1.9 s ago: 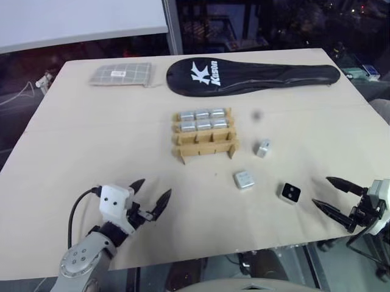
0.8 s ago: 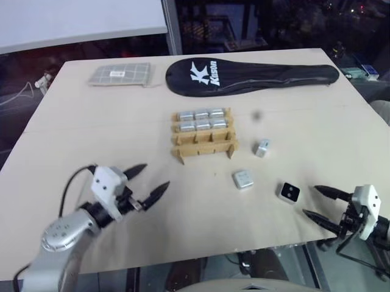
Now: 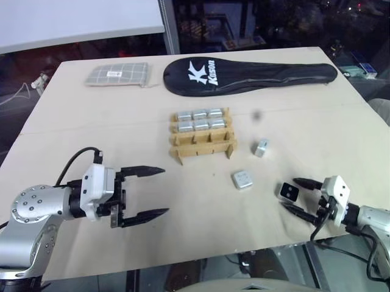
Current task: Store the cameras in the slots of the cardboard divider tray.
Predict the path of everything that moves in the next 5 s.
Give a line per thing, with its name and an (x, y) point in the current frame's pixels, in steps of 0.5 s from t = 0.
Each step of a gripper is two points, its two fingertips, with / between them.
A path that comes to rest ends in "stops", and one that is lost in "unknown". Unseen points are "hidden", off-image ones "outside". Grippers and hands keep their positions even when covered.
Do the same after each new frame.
small silver camera with black face: (288, 193) (288, 191) (254, 175) (220, 158) (209, 154) (210, 155) (211, 154) (211, 152) (199, 138) (184, 125) (190, 127)
left gripper: (166, 170)/(169, 209) (161, 170)/(163, 207) (180, 157)/(188, 187) (199, 144)/(212, 167) (205, 143)/(216, 157) (202, 147)/(210, 155) (202, 145)/(209, 153) (202, 144)/(210, 151) (190, 133)/(199, 139) (176, 121)/(185, 126) (183, 122)/(193, 129)
right gripper: (292, 179)/(280, 203) (291, 182)/(281, 198) (255, 166)/(250, 182) (218, 149)/(218, 167) (205, 143)/(209, 162) (207, 142)/(211, 163) (208, 140)/(212, 162) (208, 137)/(213, 161) (239, 144)/(237, 174) (293, 163)/(288, 196) (319, 174)/(316, 206)

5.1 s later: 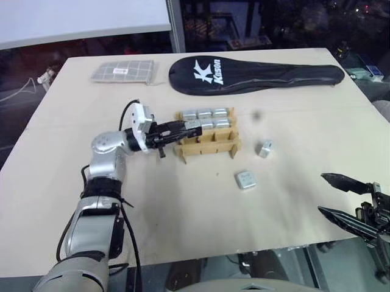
small silver camera with black face: (193, 128) (193, 133) (188, 133) (190, 136) (188, 136) (182, 137) (182, 138) (180, 138) (179, 138) (177, 138) (174, 138)
small silver camera: (265, 149) (265, 149) (266, 149) (265, 149) (264, 149) (260, 147) (260, 147) (261, 148) (261, 148) (257, 130) (218, 121)
small silver camera: (246, 180) (246, 180) (246, 180) (245, 180) (245, 179) (241, 179) (241, 179) (240, 179) (239, 179) (238, 179) (235, 179)
left gripper: (186, 123)/(196, 130) (188, 126)/(197, 135) (183, 127)/(192, 136) (184, 127)/(192, 139) (181, 123)/(188, 146) (166, 128)/(171, 155) (140, 135)/(152, 163) (138, 134)/(146, 168) (136, 134)/(140, 172) (132, 136)/(136, 173) (124, 138)/(131, 173)
right gripper: (321, 175)/(317, 207) (321, 175)/(317, 206) (321, 174)/(317, 206) (320, 174)/(316, 206) (316, 168)/(310, 200) (295, 153)/(283, 173) (268, 140)/(254, 136) (267, 143)/(256, 142) (266, 145)/(257, 148) (260, 129)/(252, 133) (221, 115)/(213, 125)

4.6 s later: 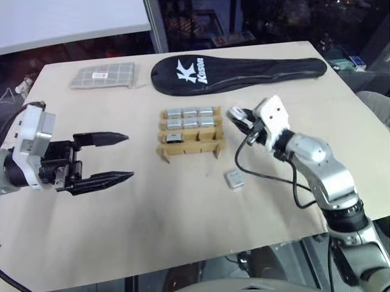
small silver camera: (237, 114) (213, 122) (193, 129) (193, 132) (194, 135) (195, 136) (196, 136) (196, 136) (195, 136) (195, 136) hidden
small silver camera: (235, 179) (236, 180) (236, 180) (237, 179) (237, 179) (239, 179) (240, 178) (241, 178) (239, 177) (231, 174) (216, 158)
left gripper: (129, 137)/(134, 173) (123, 138)/(130, 173) (119, 138)/(128, 172) (129, 133)/(136, 168) (138, 129)/(143, 164) (144, 134)/(144, 171) (146, 138)/(142, 174) (148, 137)/(143, 173) (148, 135)/(144, 171) (152, 134)/(150, 167) (166, 130)/(170, 156)
right gripper: (243, 109)/(230, 117) (216, 116)/(209, 127) (197, 124)/(195, 139) (210, 142)/(211, 162) (222, 159)/(228, 185) (229, 164)/(235, 191) (230, 167)/(235, 188) (233, 169)/(238, 187) (236, 167)/(244, 189) (231, 165)/(235, 182) (217, 148)/(220, 167)

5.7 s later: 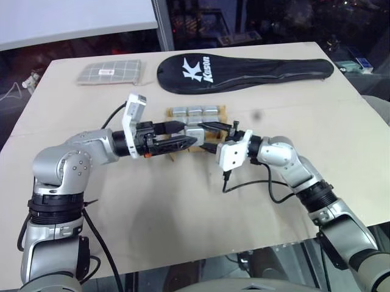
small silver camera: (194, 136) (194, 136) (201, 132) (213, 123) (219, 122) (220, 125) (218, 127) (218, 130) (218, 133) (215, 135) (212, 135)
left gripper: (186, 125)/(197, 140) (185, 127)/(195, 137) (191, 123)/(199, 129) (204, 113)/(211, 122) (211, 115)/(218, 125) (214, 119)/(219, 128) (211, 119)/(216, 130) (209, 118)/(213, 133) (207, 116)/(210, 137) (185, 127)/(188, 152) (150, 142)/(157, 173)
right gripper: (197, 124)/(199, 145) (197, 124)/(199, 146) (218, 127)/(214, 153) (278, 145)/(265, 174) (325, 166)/(308, 194) (330, 168)/(312, 197) (329, 166)/(311, 194) (328, 166)/(310, 194) (327, 166)/(309, 194) (314, 159)/(297, 187) (259, 132)/(249, 160)

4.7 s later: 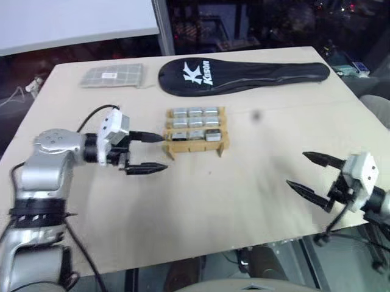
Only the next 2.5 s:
left gripper: (165, 139)/(168, 166) (140, 145)/(149, 178) (126, 142)/(140, 173) (124, 143)/(139, 174) stops
right gripper: (302, 153)/(286, 181) (231, 118)/(225, 146) (214, 114)/(214, 144) (212, 119)/(212, 143) (209, 124)/(211, 142) (208, 128)/(213, 147)

